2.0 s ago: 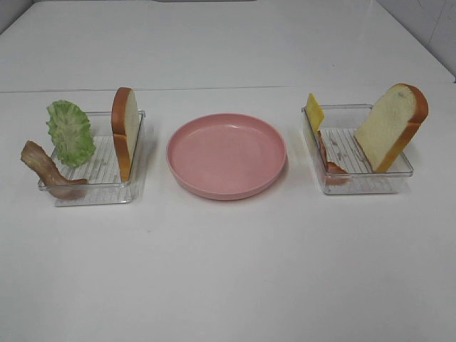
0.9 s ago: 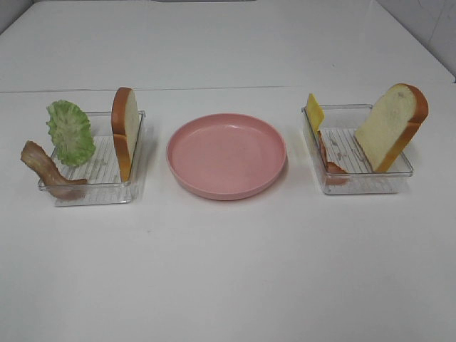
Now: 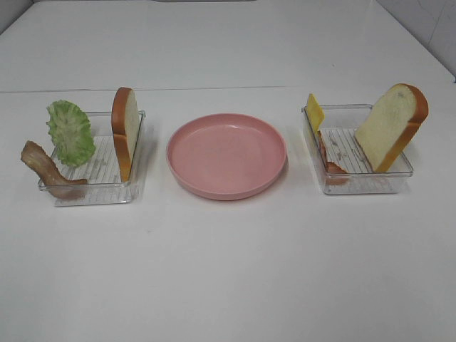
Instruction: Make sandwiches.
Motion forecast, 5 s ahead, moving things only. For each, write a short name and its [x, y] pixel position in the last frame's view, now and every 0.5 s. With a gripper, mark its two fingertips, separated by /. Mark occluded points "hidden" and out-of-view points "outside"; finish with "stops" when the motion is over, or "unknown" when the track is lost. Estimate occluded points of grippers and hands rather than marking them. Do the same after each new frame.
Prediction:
bread slice: [125, 133] [125, 133] [125, 133] [125, 133] [125, 133] [125, 133] [125, 133] [125, 133] [124, 129] [130, 107] [186, 69]
left gripper: outside outside outside [8, 74]/[55, 75] [47, 85]/[98, 88] [82, 98]/[136, 101] [100, 113]/[146, 114] [108, 121]/[141, 122] [111, 113]/[130, 116] [114, 87]/[135, 90] [162, 51]/[184, 51]

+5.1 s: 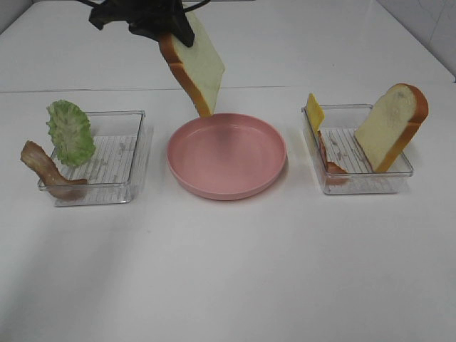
bread slice: [193, 64] [230, 115] [236, 136] [229, 141] [224, 145] [219, 155] stops
left gripper: [168, 46]/[191, 46] [205, 99]/[227, 98] [208, 122]/[237, 118] [195, 118]/[242, 107] [187, 90]/[230, 80] [149, 45]/[198, 41] [87, 12]/[141, 11] [36, 35]/[90, 30] [17, 94]/[69, 89] [36, 119]/[74, 116] [52, 122]/[66, 122]

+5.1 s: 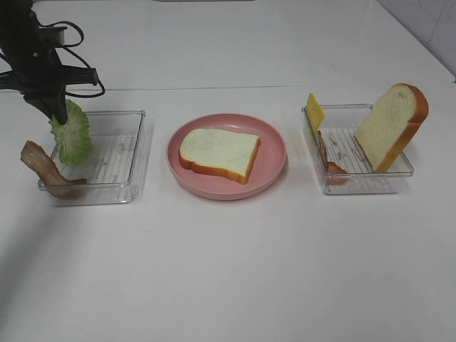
green lettuce leaf: [72, 133] [103, 75] [183, 59] [219, 101] [228, 135] [216, 141] [213, 145] stops
left gripper: [56, 123]/[63, 123] [88, 66]/[95, 65] [168, 51]/[174, 50] [205, 94]/[211, 92] [215, 128]/[221, 126] [197, 130]/[219, 129] [170, 115]/[215, 115] [125, 88]/[176, 89] [61, 73]/[114, 74] [18, 97]/[56, 99] [0, 137]/[23, 137]

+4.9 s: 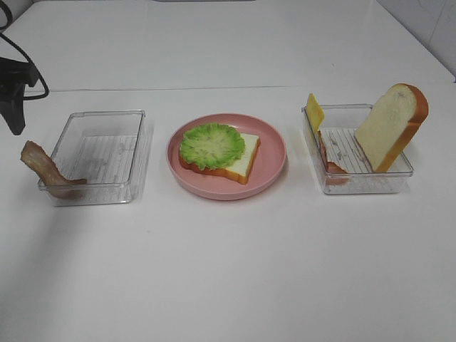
brown bacon strip: [51, 173] [51, 173] [51, 173] [52, 174] [53, 174] [74, 166] [135, 140] [197, 114] [236, 109] [242, 132] [224, 129]
left gripper: [0, 134]/[18, 135] [1, 149]/[37, 147] [6, 164]/[50, 160] [20, 164]/[50, 161] [34, 163]/[49, 162] [65, 154]/[71, 153] [131, 128]/[136, 124] [196, 101]/[201, 96] [236, 96]/[241, 90] [236, 122]/[241, 116] [210, 121]/[215, 116]

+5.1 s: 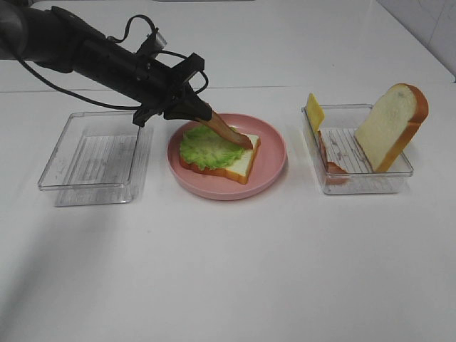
brown bacon strip: [222, 129] [214, 141] [213, 147] stops
left gripper: [207, 120]/[212, 115] [192, 132]/[206, 125] [168, 119]/[207, 102] [80, 64]/[133, 63] [0, 9]/[33, 6] outside outside outside outside outside outside

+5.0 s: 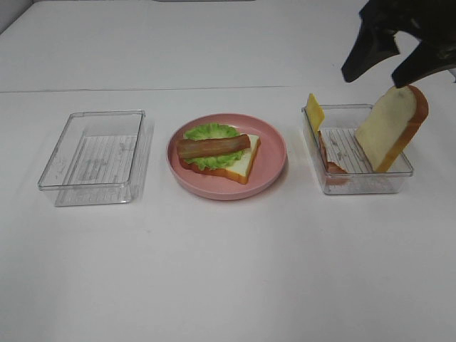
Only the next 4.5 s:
reddish bacon strip: [330, 161] [330, 161] [330, 161] [333, 153] [304, 99] [248, 91] [183, 99] [188, 116] [204, 133] [213, 143]
right gripper: [346, 81]/[397, 86] [310, 126]/[352, 129] [314, 152]/[340, 153] [325, 143]/[333, 142] [306, 84]/[312, 85] [249, 73]/[255, 75] [180, 79]/[186, 84] [192, 98]/[198, 102] [216, 118]/[223, 121] [219, 120]/[252, 128]

